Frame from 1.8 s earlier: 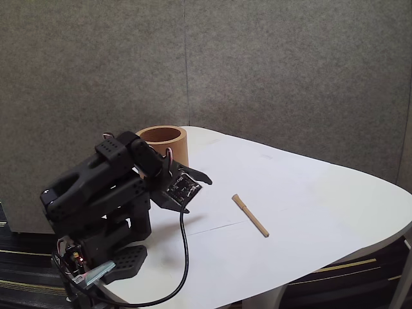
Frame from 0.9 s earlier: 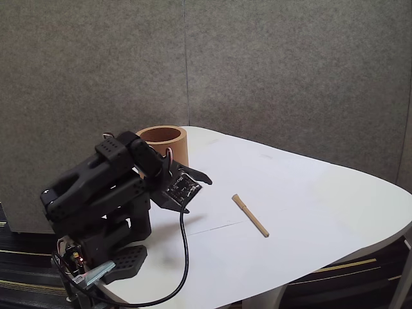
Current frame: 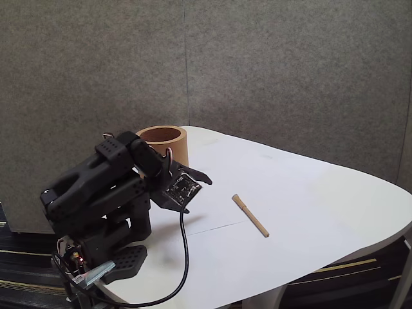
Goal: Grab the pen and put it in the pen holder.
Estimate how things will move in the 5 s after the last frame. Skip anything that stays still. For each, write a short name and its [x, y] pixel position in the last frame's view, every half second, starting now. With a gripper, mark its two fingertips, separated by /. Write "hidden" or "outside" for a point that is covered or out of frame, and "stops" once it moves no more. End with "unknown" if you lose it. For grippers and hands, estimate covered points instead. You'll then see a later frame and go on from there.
gripper: [177, 225]/[198, 231] [179, 224]/[200, 230] [184, 220]/[205, 225] [196, 175]/[218, 176] [223, 126]/[245, 125] [235, 186]/[254, 196] [238, 208]/[256, 220] [230, 220]/[247, 232] [227, 222]/[245, 235] [221, 228]/[239, 242] [219, 230]/[237, 243]

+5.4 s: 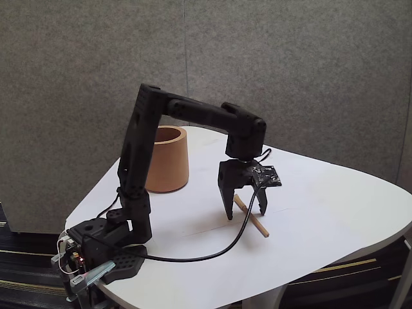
tan pen: [250, 216] [250, 216] [250, 216] [250, 216] [250, 216] [248, 217] [246, 218] [242, 175] [237, 104] [214, 93] [186, 98]
gripper: [218, 232]/[235, 246] [221, 233]/[238, 246] [223, 220]/[241, 232] [236, 218]/[255, 228] [237, 221]/[255, 232] [238, 224]/[253, 233] [239, 222]/[239, 222] [245, 205]/[246, 205] [245, 110]/[245, 110] [190, 75]/[190, 75] [177, 86]/[177, 86]

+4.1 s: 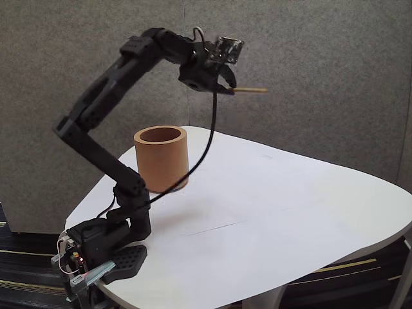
tan pen: [236, 89] [208, 94] [181, 98] [153, 103] [159, 116] hidden hidden [153, 147] stops
gripper: [233, 97]/[233, 97] [185, 77]/[185, 77] [168, 90]/[168, 90] [153, 107]/[153, 107] [155, 119]/[155, 119] [166, 123]/[166, 123] [166, 123]/[170, 107] [163, 121]/[169, 101] [146, 50]/[151, 31] [198, 87]/[215, 77] [202, 195]/[221, 197]

